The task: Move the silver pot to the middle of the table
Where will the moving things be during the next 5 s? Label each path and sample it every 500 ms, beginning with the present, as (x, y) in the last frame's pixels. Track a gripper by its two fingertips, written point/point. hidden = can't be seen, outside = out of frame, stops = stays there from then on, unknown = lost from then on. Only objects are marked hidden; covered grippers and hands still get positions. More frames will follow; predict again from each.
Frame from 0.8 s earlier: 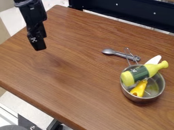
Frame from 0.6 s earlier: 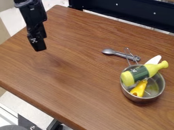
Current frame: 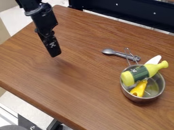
silver pot: (142, 82) (142, 82) (142, 82) (142, 82) (142, 82) (142, 82) (142, 82) (142, 82) (143, 82) (142, 83) (137, 86)
yellow-green toy bottle: (142, 73) (142, 73) (142, 73) (142, 73) (142, 73) (142, 73) (142, 73) (142, 73) (142, 73) (141, 73) (136, 76)
yellow-handled toy knife: (145, 77) (145, 77) (145, 77) (145, 77) (145, 77) (145, 77) (145, 77) (145, 77) (145, 77) (144, 77) (139, 80)
black robot gripper: (50, 46)/(56, 56) (56, 51)/(71, 57) (71, 52)/(89, 57) (79, 50)/(100, 47) (93, 51)/(114, 45) (107, 55)/(128, 48) (117, 61)/(137, 54) (119, 64)/(138, 58) (120, 65)/(136, 60) (122, 67)/(133, 63) (118, 69)/(128, 66)

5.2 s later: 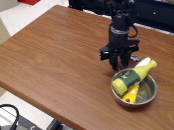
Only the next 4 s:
silver pot: (134, 87) (115, 83) (91, 77) (77, 66) (73, 63) (72, 63) stops
yellow-green toy bottle: (132, 78) (113, 74) (90, 68) (76, 57) (71, 54) stops
yellow-handled toy knife: (136, 81) (118, 78) (96, 72) (82, 61) (78, 57) stops
black robot gripper: (115, 69)/(125, 67) (98, 67)/(109, 63) (79, 63)/(89, 60) (67, 51)/(77, 48) (64, 47)/(74, 45) (63, 49)/(74, 45) (57, 49)/(77, 43) (57, 45)/(76, 40) (51, 27)/(73, 22)

